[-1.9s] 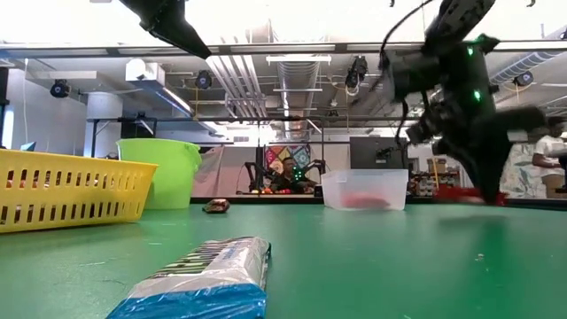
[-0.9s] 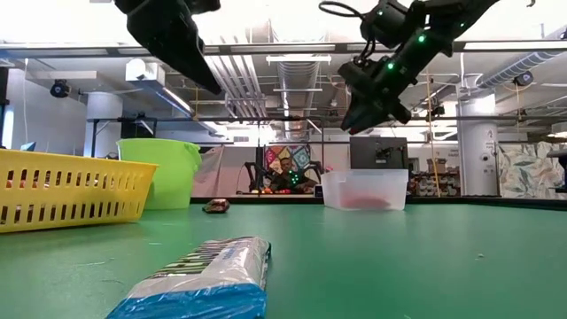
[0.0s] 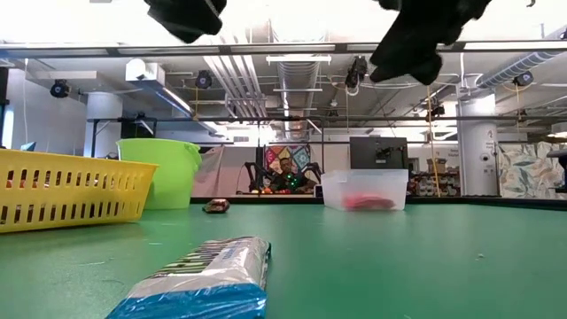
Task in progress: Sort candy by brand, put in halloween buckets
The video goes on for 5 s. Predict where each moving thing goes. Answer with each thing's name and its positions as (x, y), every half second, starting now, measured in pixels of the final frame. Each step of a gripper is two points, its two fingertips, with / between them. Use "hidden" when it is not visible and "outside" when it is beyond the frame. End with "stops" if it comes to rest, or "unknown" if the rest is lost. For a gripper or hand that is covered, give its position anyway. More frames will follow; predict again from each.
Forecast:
white and blue Hershey's bar: (206, 280) (206, 280) (206, 280) (206, 280) (208, 280) (217, 279) (218, 281) (206, 280) (226, 265) (245, 250) (250, 262)
robot's left gripper: (216, 29)/(186, 3) (275, 95)/(219, 75) (257, 184)/(184, 195) (227, 218)/(133, 242) (256, 231)/(144, 266) (290, 250)/(162, 294) (294, 266)/(155, 312) (255, 278)/(210, 292) (229, 253)/(208, 258) (220, 228)/(220, 228) (242, 135)/(242, 135)
robot's right gripper: (369, 65)/(369, 79) (386, 44)/(383, 62) (416, 47)/(408, 66) (442, 34)/(427, 56) (440, 32)/(425, 55) (440, 34)/(426, 57) (441, 36)/(427, 59) (441, 36)/(428, 59) (442, 37)/(428, 59) stops

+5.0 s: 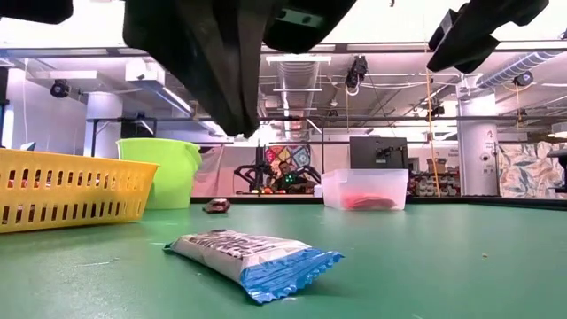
white and blue Hershey's bar: (250, 262) (250, 262) (250, 262) (251, 262) (249, 257) (239, 241) (230, 229) stops
robot's left gripper: (242, 135)/(242, 135) (203, 108)/(203, 108) (150, 33)/(150, 33) outside outside outside outside (168, 4)/(168, 4) (193, 198)/(193, 198) (186, 218)/(186, 218) (177, 237)/(177, 237)
robot's right gripper: (445, 39)/(430, 61) (414, 47)/(404, 64) (305, 73)/(306, 88) (248, 149)/(270, 163) (231, 243)/(273, 231) (252, 229)/(258, 224) (255, 135)/(255, 135) (332, 118)/(332, 118) (333, 134)/(327, 138) (298, 197)/(286, 197) (273, 211)/(268, 210)

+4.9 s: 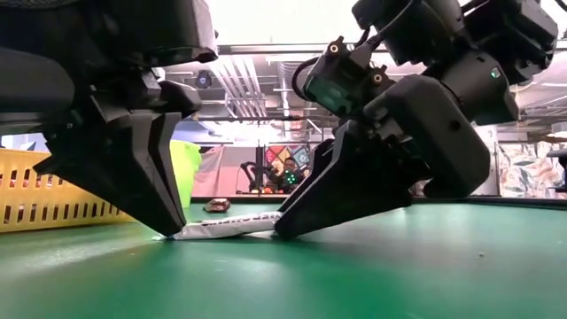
white and blue Hershey's bar: (229, 226) (230, 228) (232, 227) (235, 217) (237, 201) (231, 194) (215, 161) (177, 96) (158, 97) hidden hidden
robot's left gripper: (176, 236)/(176, 236) (177, 241)/(177, 241) (180, 242)/(180, 242) (197, 173)/(197, 173) (221, 144)/(217, 147) (220, 191)/(210, 214) (228, 159)/(227, 160) (176, 75)/(176, 75) (149, 81)/(149, 81) (150, 134)/(149, 134) (159, 130)/(159, 133)
robot's right gripper: (280, 217)/(274, 216) (268, 219)/(264, 218) (264, 226)/(262, 224) (266, 217)/(264, 216) (258, 184)/(261, 195) (250, 172)/(255, 186) (242, 141)/(250, 170) (271, 0)/(272, 49) (283, 32)/(286, 72) (272, 89)/(283, 113) (248, 115)/(264, 128)

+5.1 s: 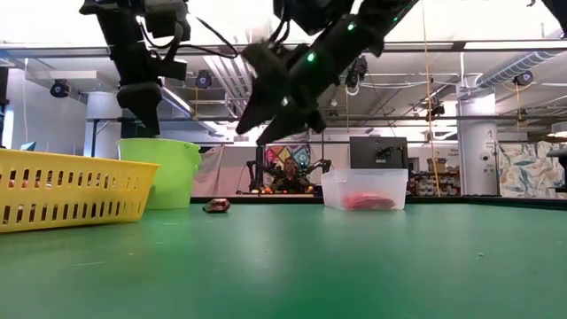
brown candy bar: (216, 206) (216, 206) (212, 205) (180, 164) (105, 107) (51, 108) hidden hidden hidden hidden hidden
robot's left gripper: (157, 129)/(157, 133) (158, 96)/(159, 95) (156, 49)/(156, 45) (155, 46)/(155, 42) (153, 43)/(152, 39) (153, 43)/(153, 40) (155, 47)/(155, 43) outside (169, 4)/outside (141, 26)/(137, 18) (152, 70)/(149, 64)
robot's right gripper: (241, 124)/(258, 136) (206, 185)/(226, 187) (211, 209)/(225, 208) (203, 172)/(209, 174) (127, 106)/(134, 113) (54, 114)/(66, 122) (67, 118)/(88, 129) (175, 51)/(182, 63) (271, 28)/(274, 37) (354, 30)/(353, 36) (425, 25)/(422, 31)

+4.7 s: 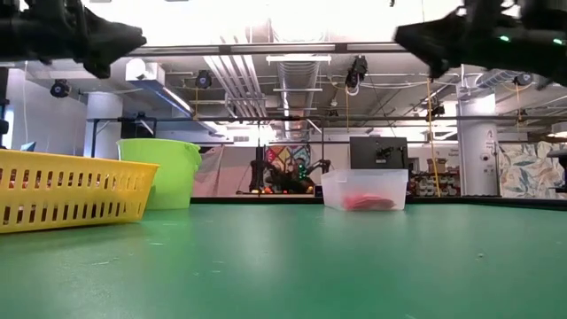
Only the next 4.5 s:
robot's left gripper: (146, 39)/(143, 32) (153, 65)/(150, 59) (155, 83)/(152, 76) stops
robot's right gripper: (388, 32)/(386, 38) outside/(443, 2) outside (456, 22)/(451, 28) (450, 88)/(446, 91) stops

